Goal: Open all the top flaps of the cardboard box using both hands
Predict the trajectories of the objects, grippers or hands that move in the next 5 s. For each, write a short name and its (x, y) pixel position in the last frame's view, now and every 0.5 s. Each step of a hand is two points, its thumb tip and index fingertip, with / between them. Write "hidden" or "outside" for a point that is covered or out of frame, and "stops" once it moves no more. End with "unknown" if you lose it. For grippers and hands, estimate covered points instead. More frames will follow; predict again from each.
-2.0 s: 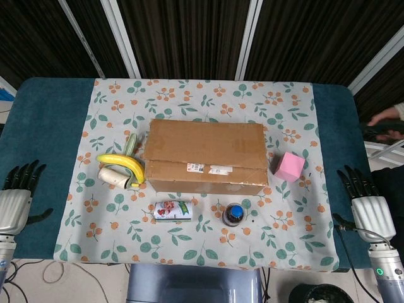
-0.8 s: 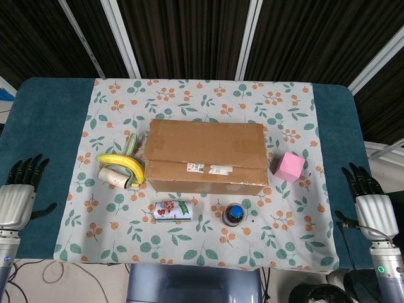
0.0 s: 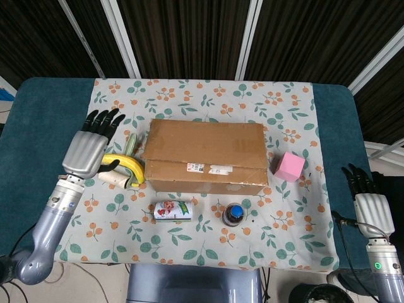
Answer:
brown cardboard box: (206, 157) (206, 157) (206, 157) (208, 145) (206, 145) (206, 157) stops
left robot hand: (119, 161)/(124, 116) (152, 162)/(164, 119) (160, 152)/(177, 107) (165, 104)/(179, 64) (168, 85)/(180, 45) (168, 104)/(179, 93) (165, 131)/(175, 122) (169, 139)/(178, 131) (173, 138)/(184, 128) (180, 140)/(193, 130) (189, 156)/(203, 150)
right robot hand: (333, 211)/(342, 167) (334, 210)/(347, 166) (334, 210)/(348, 166) (336, 210)/(350, 166) (336, 210)/(352, 166) (333, 211)/(349, 167) (335, 211)/(350, 167) (335, 210)/(352, 167) (334, 211)/(350, 167) stops

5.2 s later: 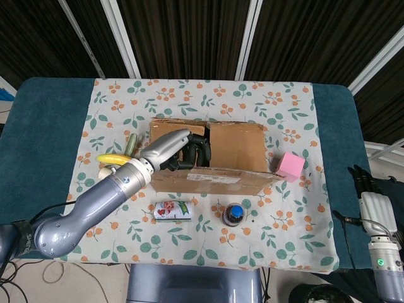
brown cardboard box: (208, 158) (205, 181) (205, 181) (205, 181) (205, 181) (205, 181) (205, 181) (205, 181) (206, 181) stops
left robot hand: (192, 166)/(208, 161) (185, 185)/(206, 176) (158, 150)/(167, 100) (89, 162)/(82, 112) (58, 174)/(39, 124) (57, 173)/(37, 124) (58, 173)/(38, 124) (59, 173)/(38, 124) (61, 174)/(40, 124) stops
right robot hand: (333, 211)/(348, 167) (333, 211)/(348, 167) (333, 211)/(349, 167) (332, 198)/(344, 152) (298, 167)/(294, 129) (241, 145)/(224, 124) (207, 150)/(192, 137) (206, 153)/(190, 144) (213, 154)/(198, 148) (217, 155)/(204, 148) (218, 156)/(205, 149)

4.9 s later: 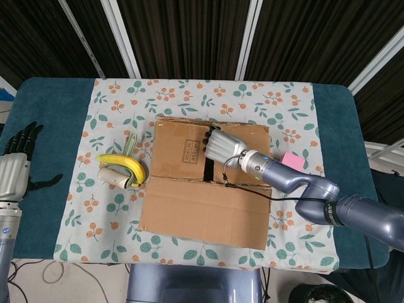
brown cardboard box: (209, 181) (212, 182) (215, 182) (216, 182) (216, 182) (217, 182) (216, 182) (216, 181) (218, 181) (220, 181) (223, 180)
right robot hand: (218, 156)/(205, 150) (222, 156)/(209, 149) (228, 157)/(215, 149) (236, 155)/(222, 143) (249, 149)/(235, 133) (258, 144)/(244, 126) (262, 142)/(249, 124) (268, 140)/(255, 123) (276, 143)/(262, 129) (284, 145)/(270, 130) (293, 150)/(279, 134)

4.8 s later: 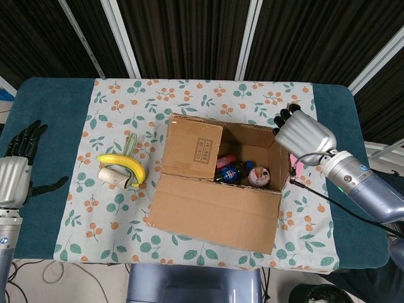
brown cardboard box: (221, 181) (225, 180) (230, 180) (225, 181) stops
left robot hand: (68, 177)/(47, 125) (69, 179)/(49, 126) (70, 180)/(51, 127) (74, 178)/(59, 128) (94, 166)/(93, 121) (140, 156)/(159, 124) (194, 158)/(219, 143) (218, 170)/(240, 164) (214, 169)/(230, 162) (210, 163)/(229, 156) (199, 153)/(222, 143)
right robot hand: (288, 146)/(274, 131) (303, 153)/(288, 137) (324, 154)/(310, 137) (333, 159)/(322, 139) (352, 170)/(356, 136) (359, 177)/(370, 138) (359, 178)/(374, 141) (365, 176)/(384, 140) (363, 177)/(379, 140) (360, 177)/(374, 141) (357, 177)/(371, 141)

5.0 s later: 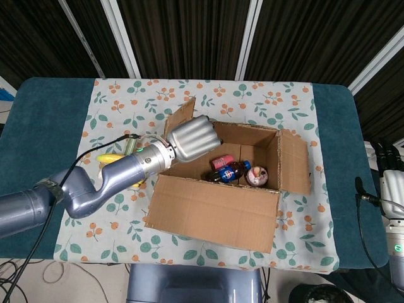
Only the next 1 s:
left robot hand: (199, 153)/(222, 143) (157, 152)/(179, 138) (117, 155)/(136, 139)

